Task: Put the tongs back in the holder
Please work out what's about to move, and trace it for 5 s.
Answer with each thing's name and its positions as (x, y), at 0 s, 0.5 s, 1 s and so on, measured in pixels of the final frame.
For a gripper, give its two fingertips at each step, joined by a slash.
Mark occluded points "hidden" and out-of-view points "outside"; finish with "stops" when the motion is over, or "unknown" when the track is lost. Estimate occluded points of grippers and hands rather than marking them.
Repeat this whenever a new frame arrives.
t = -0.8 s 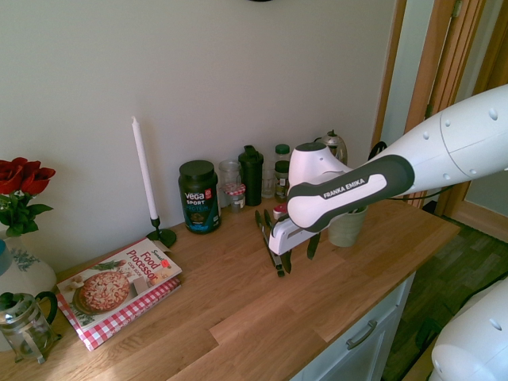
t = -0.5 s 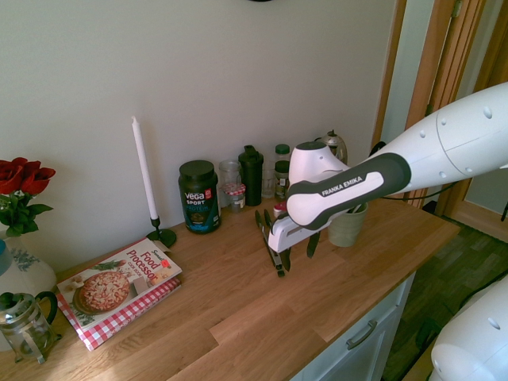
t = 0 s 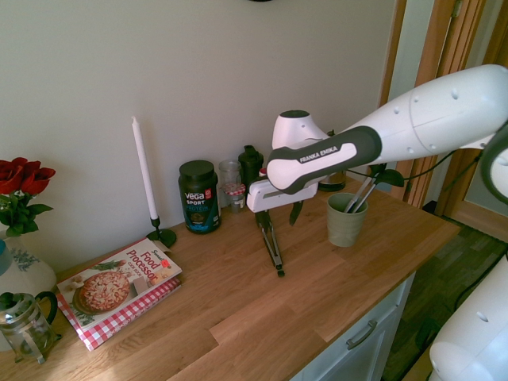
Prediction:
black-tipped metal tongs: (270, 241) (270, 241) (270, 241) (270, 241) (269, 241) (268, 240) (266, 215) (276, 194) (328, 140) (353, 163) (355, 190)
robot gripper: (265, 233)/(291, 225) (245, 229)/(269, 223) (244, 231)/(265, 227) (245, 233)/(263, 230) (251, 234)/(261, 232) (256, 233)/(260, 231) (257, 203)/(261, 201) (271, 181)/(275, 180) (323, 127)/(327, 125) (349, 149)/(353, 147) (350, 178)/(354, 176)

